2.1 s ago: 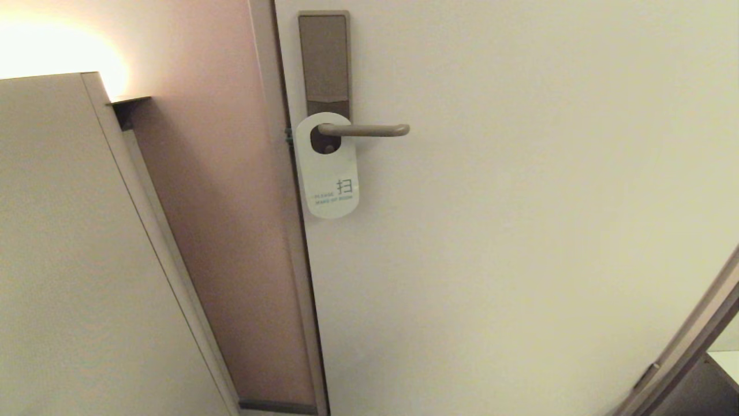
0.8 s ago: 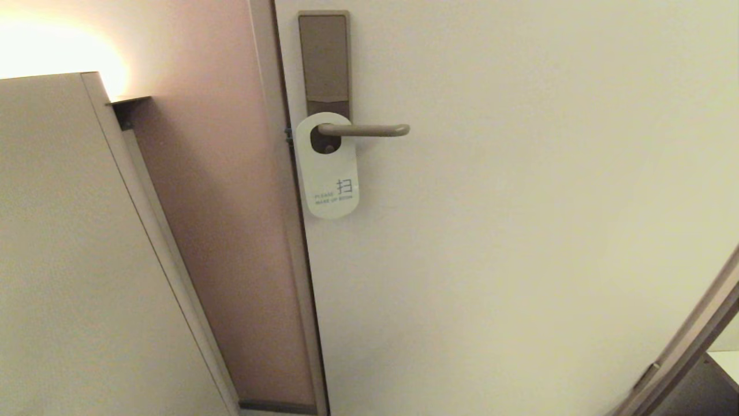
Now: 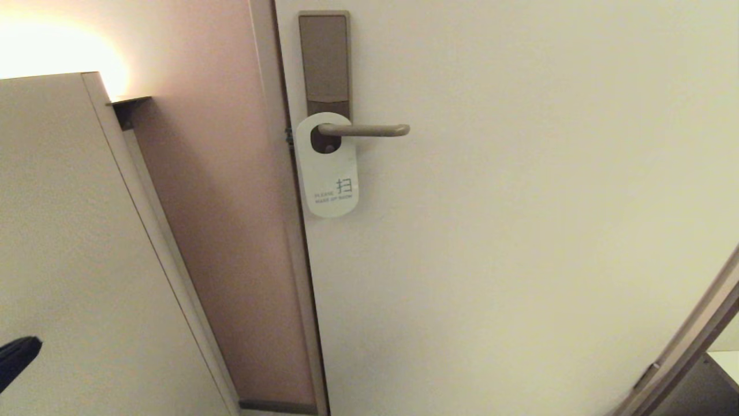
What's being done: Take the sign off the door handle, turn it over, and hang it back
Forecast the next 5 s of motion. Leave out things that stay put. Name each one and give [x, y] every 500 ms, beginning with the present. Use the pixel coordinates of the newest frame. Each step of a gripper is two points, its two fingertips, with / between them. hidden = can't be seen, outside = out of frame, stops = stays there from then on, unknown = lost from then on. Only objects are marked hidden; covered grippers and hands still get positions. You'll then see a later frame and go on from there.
robot's left gripper: [34, 344]/[36, 345] [163, 242]/[165, 242] [226, 232]/[227, 232] [257, 216]/[257, 216] [273, 220]/[273, 220] [283, 222]/[286, 223] [288, 218]/[303, 230] [297, 208]/[316, 225] [307, 201]/[327, 220] [319, 202]/[340, 223] [323, 199]/[344, 221]

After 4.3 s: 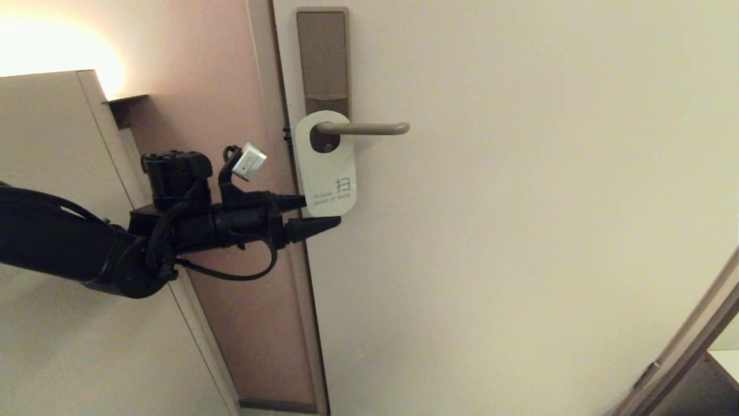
robot's left gripper: [315, 202]/[336, 222] [322, 201]/[343, 223] [326, 198]/[347, 220] [331, 198]/[352, 221] [339, 192]/[361, 217] [342, 195]/[361, 216] [349, 203]/[350, 204] [346, 204]/[346, 205] [344, 198]/[345, 199] [343, 203]/[344, 203] [334, 204]/[335, 205]

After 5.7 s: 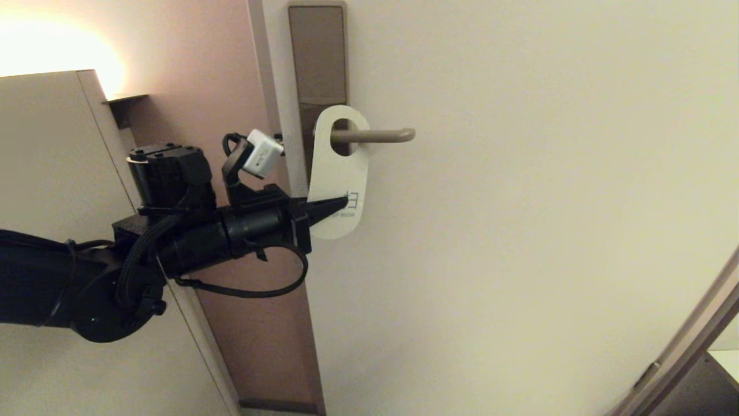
white door hanger sign: [338, 172] [351, 176] [366, 169] [380, 163] [396, 178] [414, 205] [407, 265] [378, 299] [364, 289] [390, 276] [424, 260]
robot's left gripper: [344, 204]/[345, 204] [354, 208]/[355, 209] [367, 199]/[368, 200] [380, 193]/[382, 193] [395, 193]/[397, 194] [411, 211]/[412, 212] [400, 310]/[401, 312] [370, 337]/[371, 340] [362, 334]/[363, 337] [382, 329]/[383, 332] [429, 305]/[430, 308]
robot's right gripper: outside outside outside outside outside outside outside outside outside outside [641, 337]/[641, 335]

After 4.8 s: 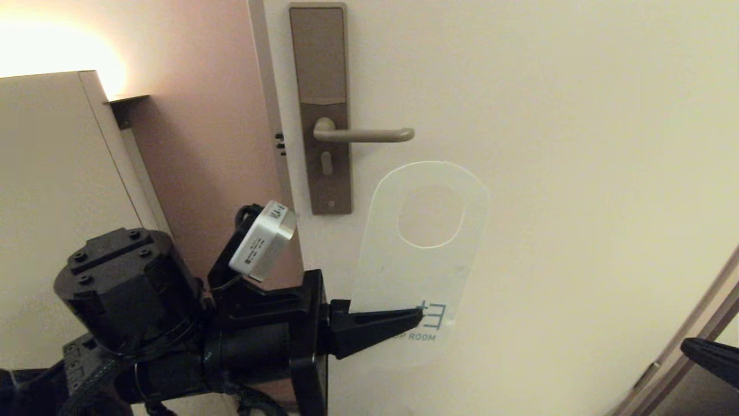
white door hanger sign: [417, 265] [435, 254] [450, 244] [451, 237] [454, 231] [451, 237] [441, 255] [425, 256] [444, 250] [463, 249] [484, 252]
robot's left gripper: [415, 315]/[416, 317] [438, 298]/[440, 300] [447, 286]/[449, 288] [447, 282]/[449, 283] [454, 272]/[455, 274] [452, 276]/[454, 278] [440, 296]/[441, 297] [423, 295]/[423, 296] [446, 286]/[446, 288] [460, 287]/[461, 288] [483, 289]/[484, 290]
robot's right gripper: [684, 340]/[685, 338] [579, 295]/[579, 294] [530, 244]/[530, 243] [517, 275]/[517, 274] [492, 277]/[489, 271] [482, 289]/[478, 263] [496, 299]/[486, 267] [520, 323]/[489, 274] [534, 326]/[483, 268] [548, 349]/[476, 275] [548, 349]/[476, 275]

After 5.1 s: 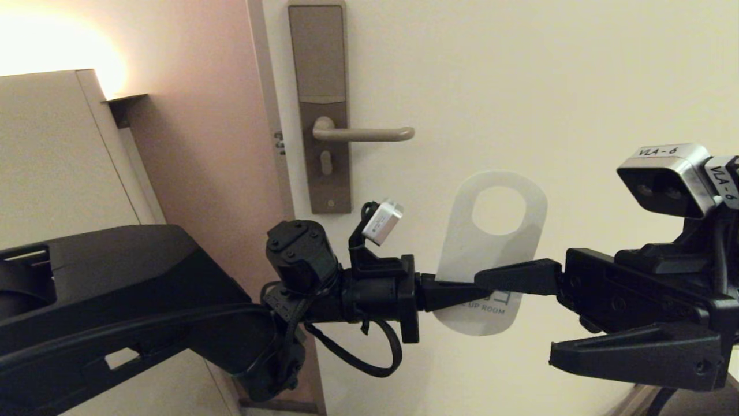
white door hanger sign: [490, 253] [501, 253] [504, 246] [505, 240] [507, 240] [508, 242] [510, 244] [524, 256] [509, 244] [494, 241] [484, 240]
robot's left gripper: [486, 291]/[487, 292] [501, 291]/[502, 293] [501, 287]/[502, 289] [503, 278]/[504, 279] [505, 280]/[507, 281] [505, 280]/[506, 281] [509, 284]/[510, 286] [522, 296]/[523, 298] [506, 283]/[507, 284] [493, 279]/[494, 281] [484, 280]/[485, 281]
robot's right gripper: [547, 348]/[475, 275] [544, 344]/[473, 272] [544, 346]/[473, 274] [540, 346]/[472, 275] [539, 346]/[471, 272] [521, 336]/[474, 282] [492, 304]/[491, 303] [492, 306]/[491, 304] [493, 310]/[492, 309] [505, 288]/[504, 287] [520, 307]/[495, 279]

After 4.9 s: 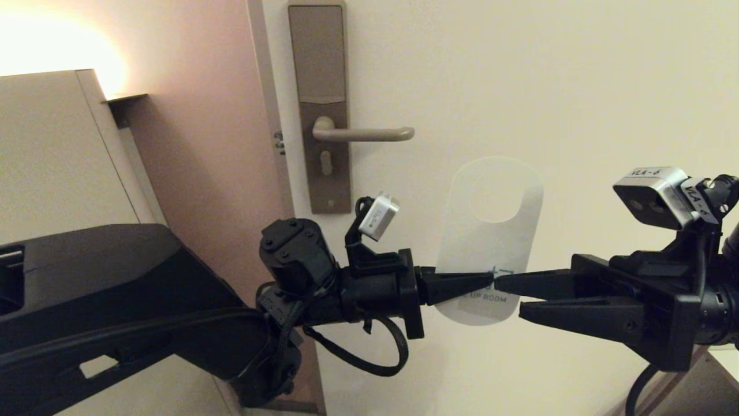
white door hanger sign: [487, 240] [460, 240] [445, 239] [462, 246] [483, 252] [491, 254] [492, 253] [500, 255] [503, 258] [504, 265] [505, 267]
robot's left gripper: [487, 280]/[488, 281] [461, 281]/[462, 282] [442, 279]/[442, 280] [460, 292]/[461, 293] [483, 295]/[484, 296] [488, 299]/[489, 300] [487, 296]/[488, 298] [495, 299]/[496, 300] [497, 301]/[498, 303] [491, 293]/[503, 313] [478, 290]/[505, 334]
robot's right gripper: [519, 305]/[496, 280] [513, 318]/[485, 275] [507, 316]/[481, 272] [499, 302]/[477, 259] [493, 293]/[469, 248] [488, 300]/[462, 250] [485, 298]/[463, 252] [472, 274]/[472, 272] [473, 277]/[473, 276] [474, 282]/[474, 280] [477, 283]/[476, 282]

